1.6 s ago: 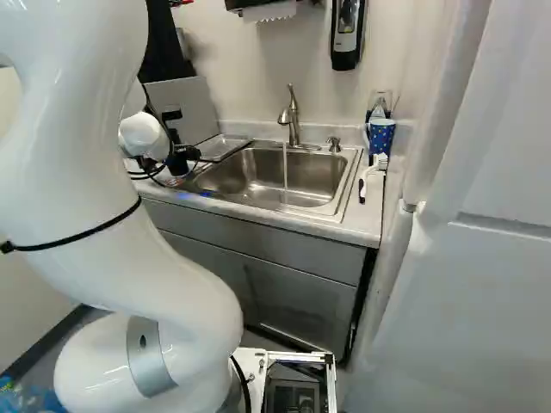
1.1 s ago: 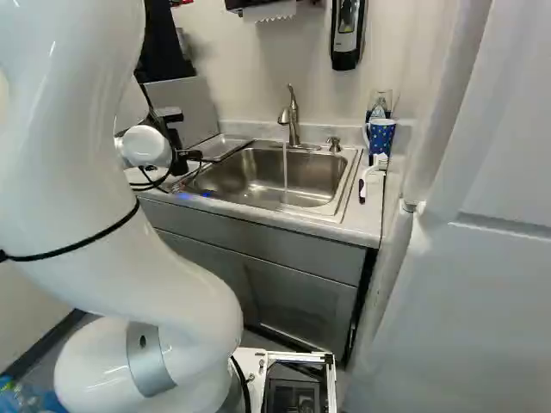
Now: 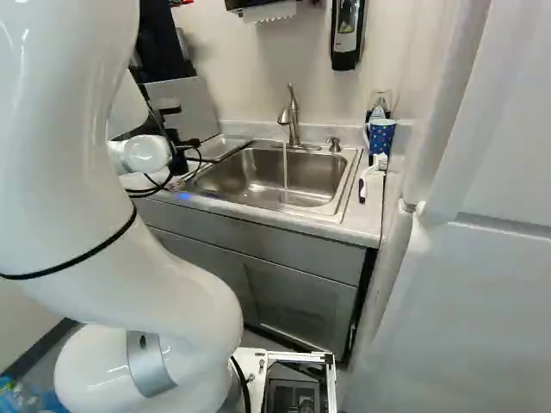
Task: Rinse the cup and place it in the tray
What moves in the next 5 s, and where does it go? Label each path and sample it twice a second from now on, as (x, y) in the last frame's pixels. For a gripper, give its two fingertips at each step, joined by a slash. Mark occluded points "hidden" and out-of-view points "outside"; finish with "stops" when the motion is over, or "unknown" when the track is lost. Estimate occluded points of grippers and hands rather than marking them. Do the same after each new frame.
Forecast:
black cup: (176, 161) (176, 161) (177, 160) (181, 155) (185, 149) (193, 142) (205, 131) (220, 132) (232, 137) (243, 141) (250, 147)
black robot gripper: (163, 145)/(198, 145) (165, 148)/(195, 148) (167, 150)/(193, 150) (171, 145)/(195, 146) (174, 140)/(198, 141) (181, 132)/(204, 133) (194, 121)/(216, 122) (209, 123)/(232, 124) (220, 128)/(243, 129) (232, 132)/(255, 133) (238, 139)/(261, 140)

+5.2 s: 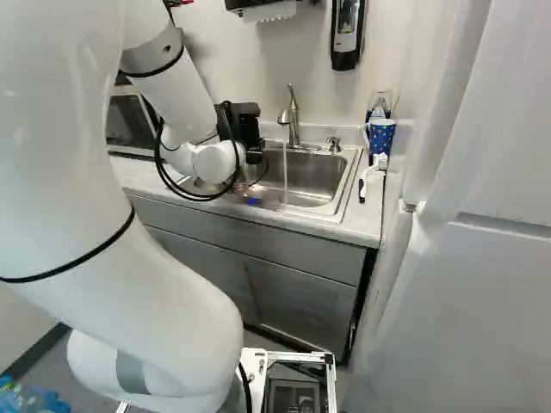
black cup: (252, 150) (259, 155) (263, 161) (267, 167) (272, 169) (279, 170) (284, 172) stops
black robot gripper: (241, 142)/(263, 143) (248, 147)/(270, 148) (252, 153)/(274, 154) (256, 159)/(279, 160) (261, 161)/(284, 162) (267, 162)/(291, 163) (272, 164)/(296, 165) stops

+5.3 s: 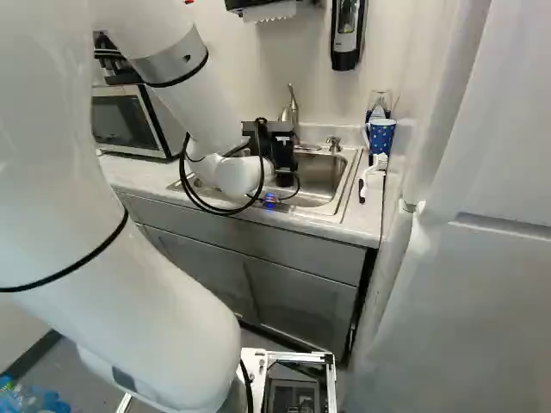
black cup: (284, 172) (284, 172) (284, 172) (284, 172) (284, 172) (283, 172) (275, 172) (263, 171) (251, 163) (238, 152) (237, 151)
black robot gripper: (273, 164)/(296, 165) (273, 164)/(296, 165) (273, 164)/(296, 165) (273, 164)/(296, 165) (273, 164)/(296, 165) (272, 164)/(295, 165) (264, 164)/(287, 165) (252, 163)/(275, 163) (239, 155)/(262, 156) (227, 144)/(250, 145) (227, 141)/(249, 145)

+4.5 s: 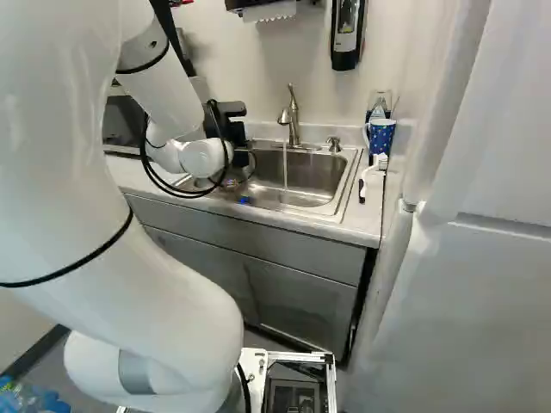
black robot gripper: (227, 144)/(250, 145) (227, 141)/(249, 145) (227, 139)/(248, 145) (231, 136)/(248, 150) (236, 134)/(249, 152) (241, 134)/(249, 154) (245, 133)/(249, 155) (249, 135)/(248, 157) stops

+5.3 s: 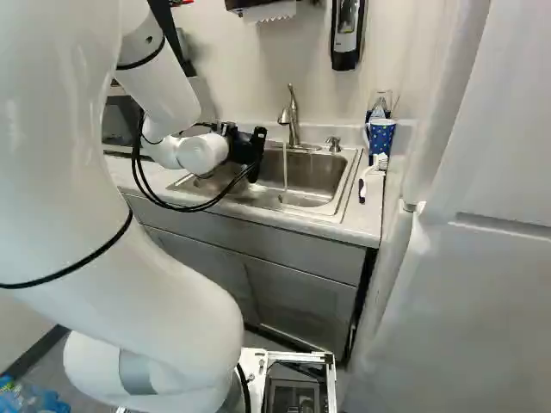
black cup: (242, 145) (241, 145) (241, 146) (239, 147) (238, 148) (237, 149) (236, 149) (235, 148) (233, 147) (230, 144) (225, 135)
black robot gripper: (251, 136)/(246, 157) (250, 135)/(247, 157) (246, 133)/(249, 156) (241, 133)/(250, 154) (237, 134)/(249, 152) (232, 136)/(248, 150) (228, 137)/(248, 146) (224, 139)/(246, 142) (222, 138)/(244, 140) (219, 135)/(242, 136) (214, 126)/(237, 127)

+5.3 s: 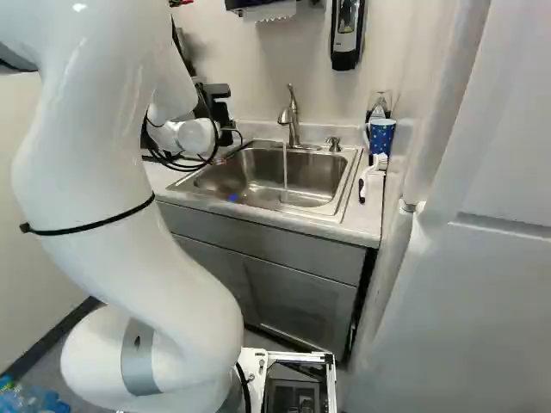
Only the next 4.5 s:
black cup: (222, 132) (217, 131) (214, 134) (214, 140) stops
black robot gripper: (211, 123)/(234, 124) (205, 122)/(228, 123) (202, 125)/(225, 125) (202, 130)/(226, 131) (202, 131)/(226, 132) (199, 132)/(229, 132) (196, 132)/(233, 132) (195, 125)/(233, 125) (193, 116)/(231, 117) (192, 108)/(229, 109)

